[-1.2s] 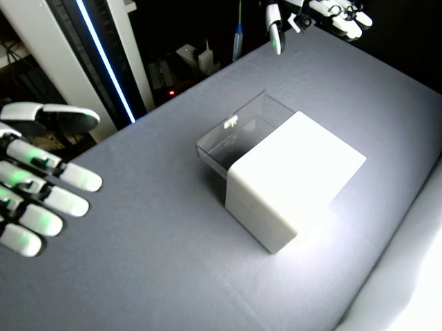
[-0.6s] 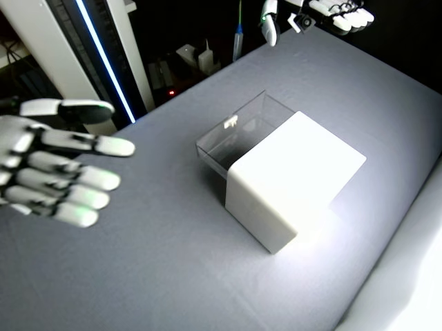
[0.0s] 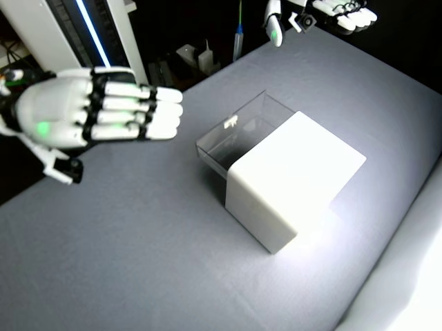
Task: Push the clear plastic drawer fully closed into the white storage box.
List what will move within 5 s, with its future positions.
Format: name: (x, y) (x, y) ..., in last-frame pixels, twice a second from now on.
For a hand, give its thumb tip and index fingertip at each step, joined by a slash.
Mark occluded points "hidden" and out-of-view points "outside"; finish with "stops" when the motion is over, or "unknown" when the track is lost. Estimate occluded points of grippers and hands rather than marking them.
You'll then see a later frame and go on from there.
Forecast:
clear plastic drawer: (249, 139) (249, 139) (249, 139) (249, 139) (250, 140) (253, 141) (265, 149) (280, 160) stops
left robot hand: (133, 74)/(182, 97) (147, 78)/(176, 90) (153, 72)/(198, 68) (149, 66)/(204, 67) (163, 84)/(215, 91) (171, 99)/(223, 109) (175, 110)/(229, 122) (180, 119)/(237, 133) (174, 113)/(231, 128) (154, 110)/(212, 133) (138, 112)/(191, 143)

